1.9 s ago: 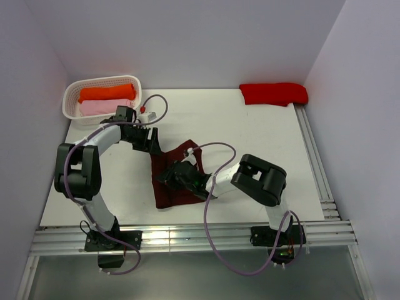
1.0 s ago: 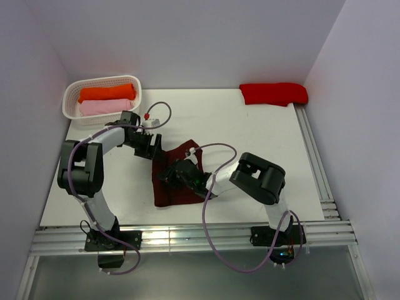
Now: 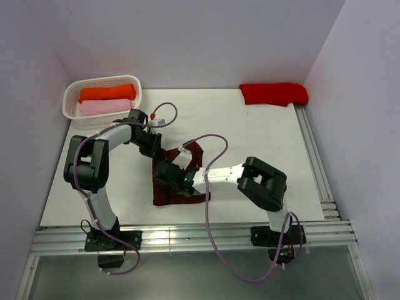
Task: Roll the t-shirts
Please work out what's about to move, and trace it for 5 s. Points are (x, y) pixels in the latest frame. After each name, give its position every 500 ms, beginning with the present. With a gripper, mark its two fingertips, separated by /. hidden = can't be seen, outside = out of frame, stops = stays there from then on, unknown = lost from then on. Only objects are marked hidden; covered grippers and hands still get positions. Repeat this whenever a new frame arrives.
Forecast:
robot's left gripper: (160, 159)/(162, 159) (160, 159)/(163, 160) (158, 151)/(169, 153) (158, 151)/(166, 154) (159, 158)/(166, 161) (162, 159)/(167, 161) stops
robot's right gripper: (158, 178)/(167, 181) (163, 183)/(165, 183) (167, 185)/(168, 185) (171, 184)/(171, 184) (171, 184)/(172, 184) (172, 183)/(172, 184) (174, 182)/(181, 185) (165, 175)/(174, 176) (159, 174)/(170, 174) (159, 179)/(169, 178) (163, 179)/(168, 179)

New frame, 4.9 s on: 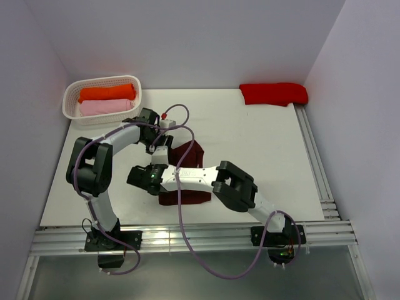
robot's left gripper: (162, 158)/(170, 161) (160, 144)/(171, 148) (165, 151)/(173, 154) (168, 160)/(174, 161) (170, 161)/(173, 162) (170, 160)/(174, 162) (170, 160)/(174, 162) (168, 159)/(176, 162) (167, 156)/(177, 160) (166, 152)/(174, 154) (162, 156)/(171, 159)
robot's right gripper: (163, 179)/(167, 179) (169, 177)/(172, 178) (172, 176)/(174, 179) (172, 176)/(174, 179) (170, 175)/(178, 179) (166, 172)/(177, 174) (166, 177)/(176, 178) (166, 180)/(177, 180) (171, 180)/(177, 180) (167, 175)/(170, 177) (166, 175)/(168, 178)

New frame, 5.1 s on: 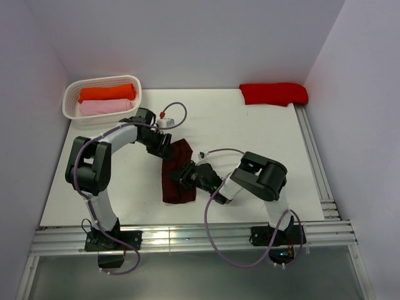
robot's left gripper: (165, 157)/(171, 160) (167, 158)/(170, 159) (167, 158)/(170, 159) (167, 158)/(170, 159) (166, 157)/(171, 159) (164, 154)/(175, 159) (164, 144)/(175, 149) (163, 153)/(173, 156) (166, 159)/(173, 160) stops
robot's right gripper: (167, 175)/(169, 178) (163, 175)/(173, 179) (167, 177)/(179, 178) (155, 171)/(165, 171) (159, 175)/(169, 175) (165, 178)/(175, 178) (171, 177)/(176, 178) (168, 173)/(170, 175) (165, 173)/(169, 175) (165, 176)/(176, 177) (162, 172)/(170, 172)

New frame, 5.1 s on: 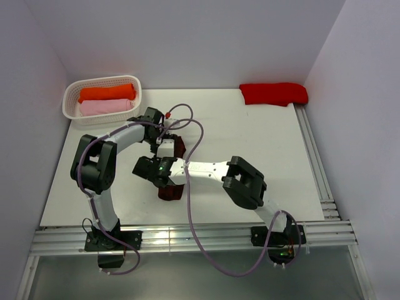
dark maroon t-shirt: (173, 169) (173, 169) (175, 169) (176, 168) (177, 168) (178, 168) (178, 168) (173, 140) (142, 77) (115, 72) (111, 87)
robot's left gripper: (166, 157)/(174, 160) (166, 152)/(178, 157) (168, 155)/(179, 160) (168, 162)/(179, 166) (170, 163)/(180, 166) (171, 164)/(181, 166) (177, 166)/(181, 166) (178, 152)/(179, 152) (139, 69)/(141, 69) (111, 76)/(112, 74) (111, 88)/(112, 87)
robot's right gripper: (164, 172)/(170, 172) (171, 174)/(173, 175) (173, 175)/(175, 175) (175, 176)/(176, 176) (178, 177)/(179, 178) (179, 177)/(180, 178) (180, 178)/(180, 178) (188, 176)/(198, 181) (195, 165)/(206, 170) (194, 171)/(206, 175) (191, 176)/(202, 180)

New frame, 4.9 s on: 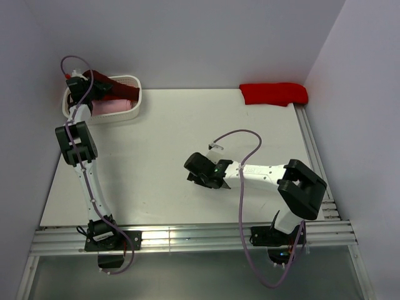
dark maroon t-shirt: (111, 86) (111, 89) (110, 91) (109, 93) stops
robot's left gripper: (111, 88)/(112, 86) (109, 92)/(110, 90) (108, 95)/(110, 93) (106, 99)/(111, 90) (104, 95)/(111, 85) (104, 95)/(113, 85) (106, 99)/(115, 88) (97, 99)/(107, 85) (95, 96)/(107, 83) (111, 111)/(127, 111) (135, 142)/(149, 147)
robot's right gripper: (192, 176)/(203, 180) (189, 177)/(200, 181) (189, 179)/(200, 183) (188, 180)/(199, 184) (186, 181)/(197, 185) (185, 181)/(196, 185) (182, 181)/(193, 184) (180, 180)/(191, 184) (179, 180)/(191, 184) (185, 165)/(197, 170) (195, 160)/(209, 167)

